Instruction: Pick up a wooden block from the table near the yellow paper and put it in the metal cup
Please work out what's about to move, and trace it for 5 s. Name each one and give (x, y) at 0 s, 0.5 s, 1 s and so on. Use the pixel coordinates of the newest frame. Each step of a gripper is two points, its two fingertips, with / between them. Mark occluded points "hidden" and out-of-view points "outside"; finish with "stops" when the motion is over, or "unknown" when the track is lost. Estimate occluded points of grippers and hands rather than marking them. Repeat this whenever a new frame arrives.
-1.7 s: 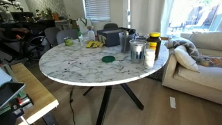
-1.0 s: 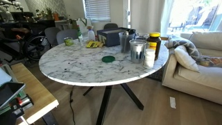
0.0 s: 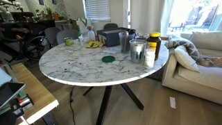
gripper: (55, 4)/(43, 5) (61, 8)/(48, 8) (81, 8)/(70, 9) (85, 14)/(74, 14) (84, 19)/(74, 17) (85, 30)/(75, 27) (92, 31)/(82, 31) (99, 40)/(90, 39) (102, 35)/(93, 34) (103, 41)/(94, 39) (103, 45)/(95, 43)

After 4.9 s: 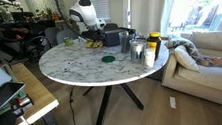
wooden block: (101, 45) (101, 45) (101, 46) (95, 40) (93, 35) (94, 31) (98, 24) (109, 6) hidden (128, 3) (142, 14)
gripper: (103, 44)/(95, 42) (103, 47)/(96, 46) (102, 47)/(100, 46) (97, 44)/(95, 44) (95, 33)/(92, 33) (93, 31)/(91, 32) (98, 25)/(95, 25) (107, 8)/(104, 9) outside (129, 6)/(126, 7) (137, 17)/(135, 16)

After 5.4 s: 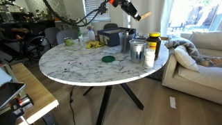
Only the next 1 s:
wooden block: (145, 16) (144, 30) hidden
gripper: (139, 19)/(138, 19) (139, 33)/(137, 32) (140, 34)/(136, 31)

